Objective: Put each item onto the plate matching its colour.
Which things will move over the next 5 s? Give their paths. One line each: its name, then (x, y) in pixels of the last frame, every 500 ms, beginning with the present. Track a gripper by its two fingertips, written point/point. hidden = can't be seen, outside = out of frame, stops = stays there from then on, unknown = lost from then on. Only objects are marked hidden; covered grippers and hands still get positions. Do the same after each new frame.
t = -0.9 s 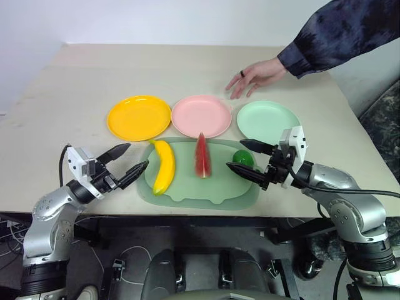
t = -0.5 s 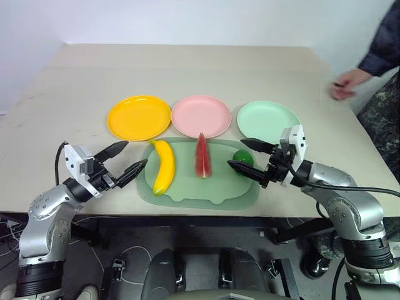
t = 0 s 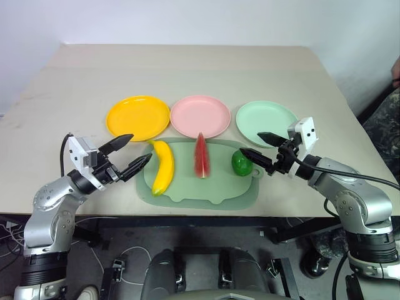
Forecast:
green lime: (242, 163) (242, 163) (250, 146) (257, 130) (260, 125) (258, 126) (258, 126) (258, 126) (258, 126) (258, 126) hidden
red watermelon slice: (202, 157) (202, 157) (201, 157) (200, 157) (199, 157) (198, 157) (198, 157) (192, 158) (192, 160) (187, 120) (193, 113)
left gripper: (134, 134)/(152, 154) (134, 138)/(153, 156) (132, 140)/(151, 159) (130, 143)/(148, 161) (125, 143)/(145, 161) (126, 140)/(146, 158) (129, 139)/(149, 158) (129, 141)/(149, 159) (128, 142)/(149, 160) stops
right gripper: (239, 149)/(257, 134) (232, 160)/(248, 148) (238, 146)/(255, 135) (244, 132)/(261, 122) (246, 125)/(263, 115) (218, 133)/(236, 124) (197, 159)/(215, 149) (183, 167)/(200, 158) (182, 165)/(198, 156) (177, 123)/(192, 114) (185, 116)/(199, 108)

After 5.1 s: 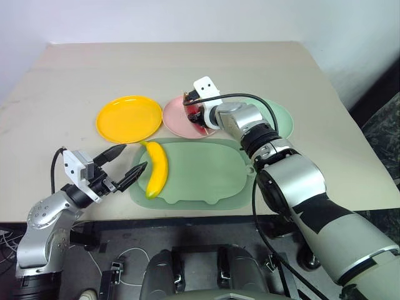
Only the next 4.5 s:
red watermelon slice: (195, 114) (195, 113) (198, 112) (200, 114) stops
yellow banana: (157, 169) (157, 169) (160, 168) (162, 168) (164, 167) (164, 166) (165, 159) (148, 112) (129, 111) (128, 116)
left gripper: (126, 145)/(148, 162) (123, 146)/(144, 162) (128, 141)/(152, 155) (138, 146)/(164, 156) (146, 156)/(173, 162) (152, 160)/(180, 164) (155, 159)/(172, 162) (139, 119)/(157, 121) (122, 105)/(138, 104) (121, 102)/(156, 101)
right gripper: (188, 117)/(201, 109) (179, 111)/(200, 99) (192, 130)/(210, 114) (204, 152)/(220, 133) (211, 165)/(226, 145) (212, 163)/(230, 144) (210, 159)/(227, 141) (206, 160)/(221, 141) (204, 156)/(221, 139) (207, 154)/(224, 137)

